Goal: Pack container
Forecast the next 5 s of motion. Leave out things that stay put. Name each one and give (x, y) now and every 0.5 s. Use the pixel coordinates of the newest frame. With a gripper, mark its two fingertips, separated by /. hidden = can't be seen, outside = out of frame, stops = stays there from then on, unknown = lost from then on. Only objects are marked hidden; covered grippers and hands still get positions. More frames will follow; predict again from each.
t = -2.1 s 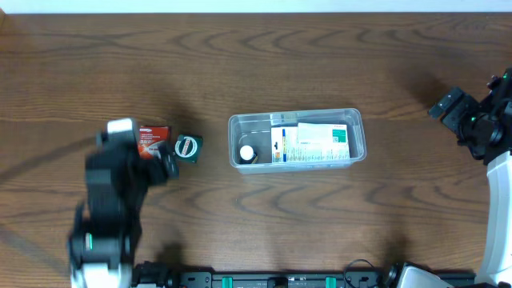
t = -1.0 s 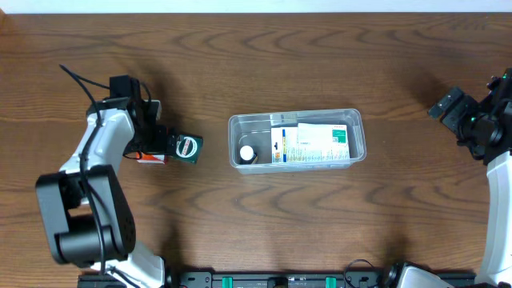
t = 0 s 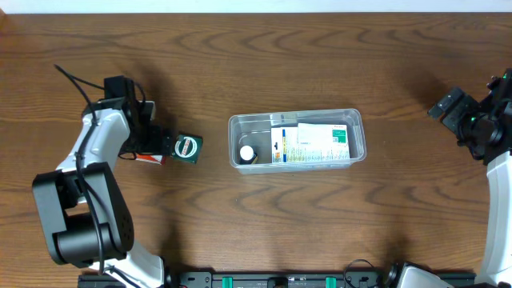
red and white medicine box: (153, 146) (153, 146) (154, 146) (151, 142) (145, 134) (194, 128) (243, 121) (269, 123) (273, 125) (271, 134) (267, 144)
robot's left gripper: (142, 146)/(176, 143) (140, 142)/(174, 142) (147, 147)/(178, 147) (148, 145)/(173, 144) (143, 139)/(168, 136) (185, 131)/(211, 130) (246, 129)/(269, 133) (278, 136)/(298, 138) (274, 136)/(294, 135) (277, 138)/(302, 137) (274, 139)/(303, 138)

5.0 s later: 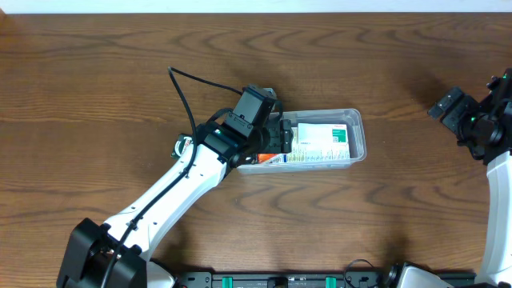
small dark green box with white ring: (187, 148) hidden hidden (187, 148) (187, 148) (187, 148) (195, 143) (240, 114) hidden hidden (318, 150)
robot's left gripper: (274, 139)/(303, 138) (254, 129)/(283, 125) (249, 133)/(277, 130) (180, 137)/(208, 129) (184, 146)/(209, 151) (188, 149)/(206, 152) (183, 142)/(203, 146) (261, 110)/(279, 126) (322, 129)/(330, 150) (323, 132)/(330, 160) (319, 120)/(332, 152)

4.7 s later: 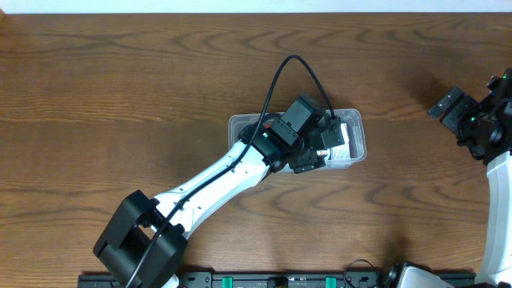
robot's left gripper: (322, 129)/(331, 162) (297, 110)/(319, 140) (149, 122)/(196, 123) (134, 137)/(182, 135) (114, 133)/(163, 128) (138, 180)/(179, 176) (147, 188)/(187, 186) (151, 191)/(190, 189) stops
robot's right gripper: (437, 103)/(469, 131) (437, 103)/(469, 131) (437, 103)/(469, 131) (437, 103)/(469, 131) (437, 103)/(469, 131) (437, 103)/(469, 131) (437, 103)/(469, 131) (437, 103)/(469, 131) (437, 103)/(469, 131) (450, 117)/(492, 141) (389, 175)/(433, 175)

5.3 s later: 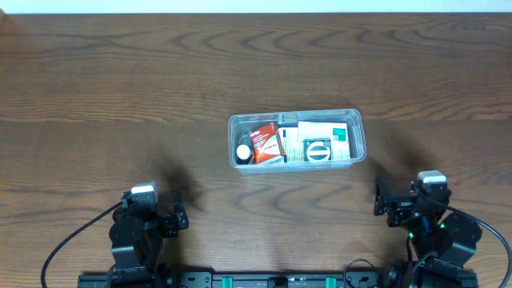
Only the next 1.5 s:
robot's right gripper: (379, 178)/(420, 175) (377, 176)/(417, 174) (361, 180)/(399, 172) (358, 181)/(395, 172)

